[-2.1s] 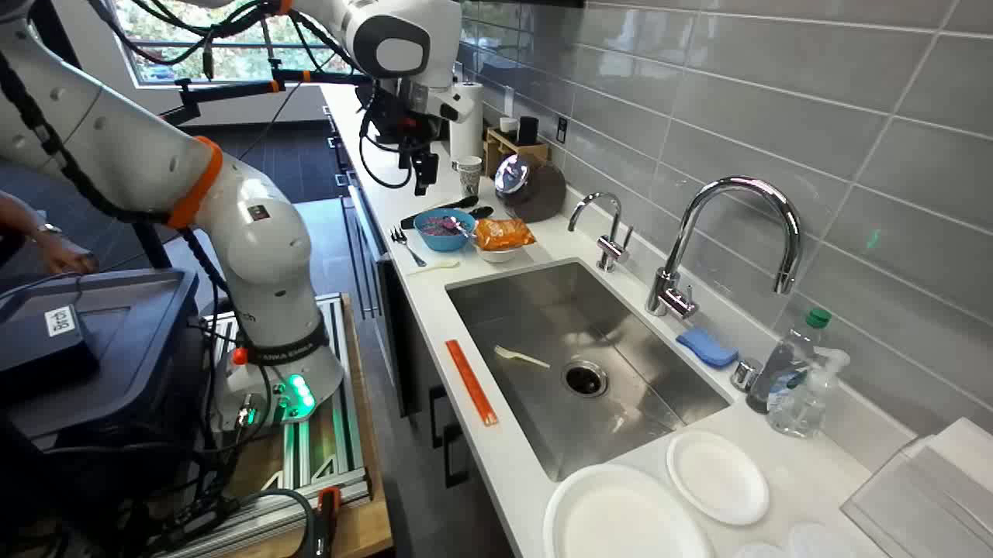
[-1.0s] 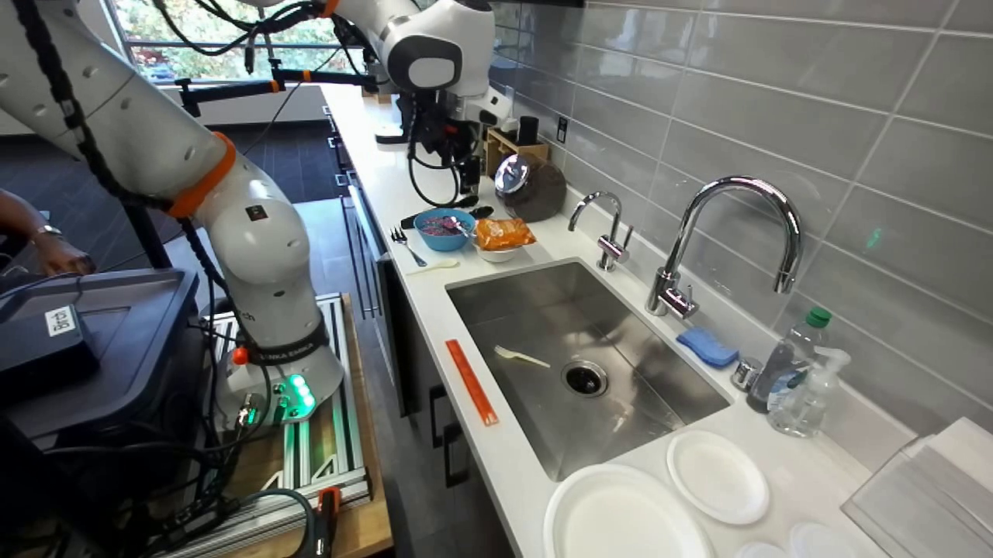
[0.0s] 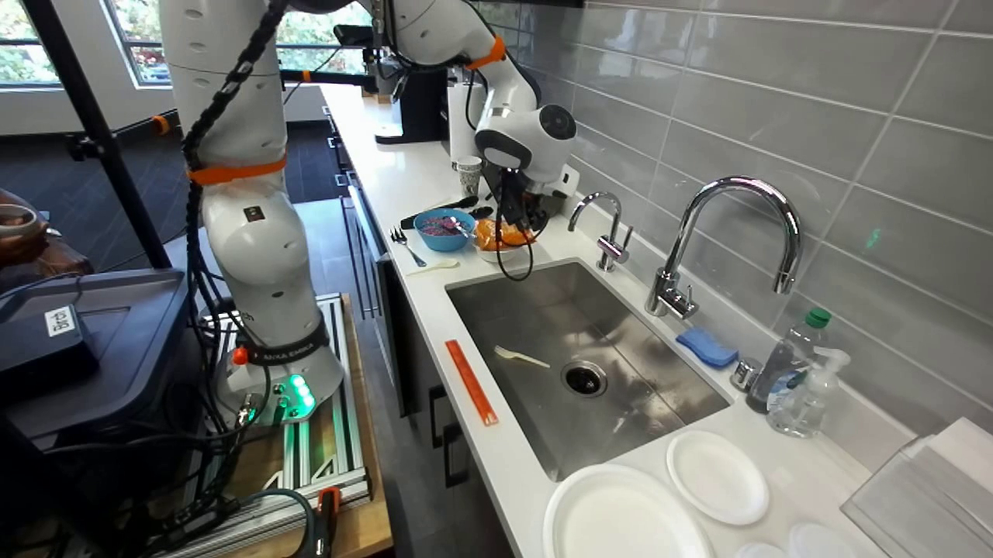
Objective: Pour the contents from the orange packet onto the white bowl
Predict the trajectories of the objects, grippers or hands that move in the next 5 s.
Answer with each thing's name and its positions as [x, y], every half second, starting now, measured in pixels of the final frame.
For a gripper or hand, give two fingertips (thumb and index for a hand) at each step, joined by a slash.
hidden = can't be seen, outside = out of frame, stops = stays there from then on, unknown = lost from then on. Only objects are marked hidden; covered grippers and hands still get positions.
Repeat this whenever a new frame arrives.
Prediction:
gripper: [528, 228]/[512, 199] [529, 225]/[513, 196] [543, 232]/[528, 203] [544, 246]/[530, 217] [535, 251]/[523, 222] [535, 247]/[527, 228] [533, 238]/[531, 236] [531, 235]/[531, 234] [530, 224]/[529, 224] [533, 215]/[533, 215] [535, 207]/[535, 206]

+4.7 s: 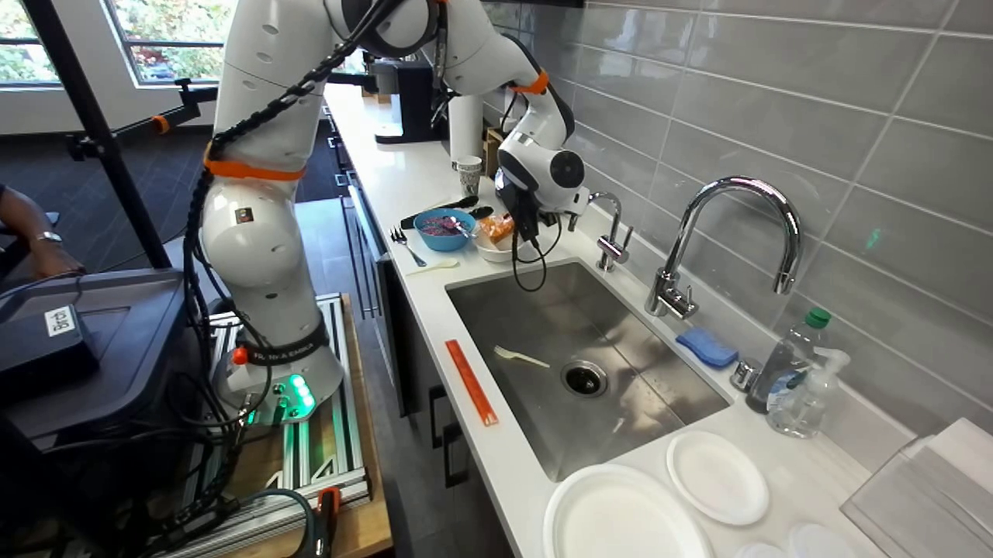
orange snack packet: [506, 228] [511, 225] [511, 226] [512, 227] [513, 228] [515, 225] [516, 221] [518, 217] [519, 214] [525, 210] [536, 206]
gripper: [534, 211]/[534, 211] [534, 203]/[534, 203] [527, 195]/[527, 195] [524, 195]/[523, 195] [531, 195]/[531, 194] [538, 196]/[538, 196] [541, 194]/[541, 193] [545, 192]/[545, 192] [547, 191]/[547, 190] [552, 189]/[552, 188] [562, 191]/[562, 190]

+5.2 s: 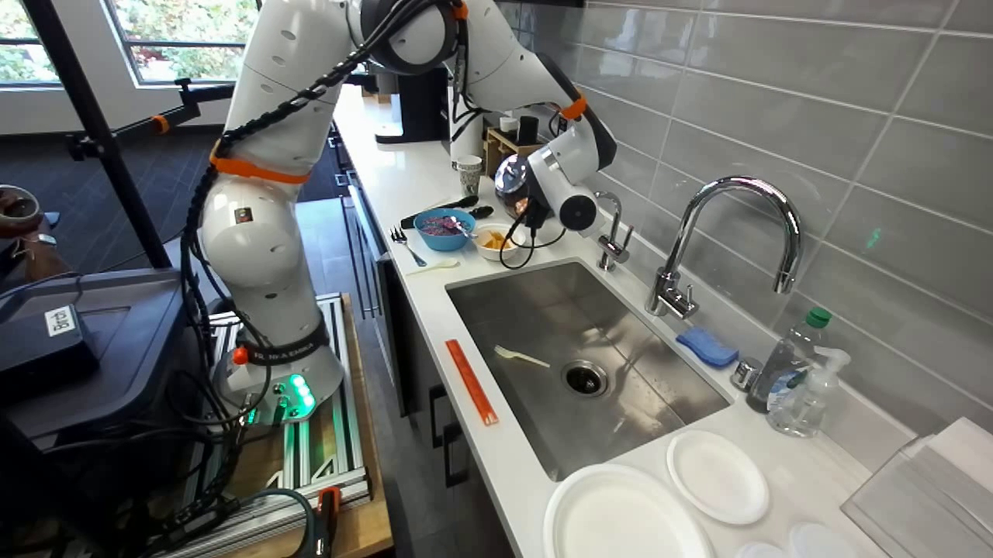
orange snack packet: [541, 205] [543, 203] [541, 203] [540, 209] [542, 216] [546, 225] [550, 233] stops
human hand: [53, 284]/[70, 281] [18, 290]/[37, 293] stops
gripper: [565, 192]/[565, 191] [565, 194]/[566, 193] [564, 195]/[564, 195] [562, 196]/[562, 195] [561, 201]/[561, 199] [563, 206]/[563, 191] [563, 210]/[564, 181] [557, 206]/[556, 177] [539, 202]/[536, 175] [530, 201]/[525, 174] [521, 203]/[515, 178]

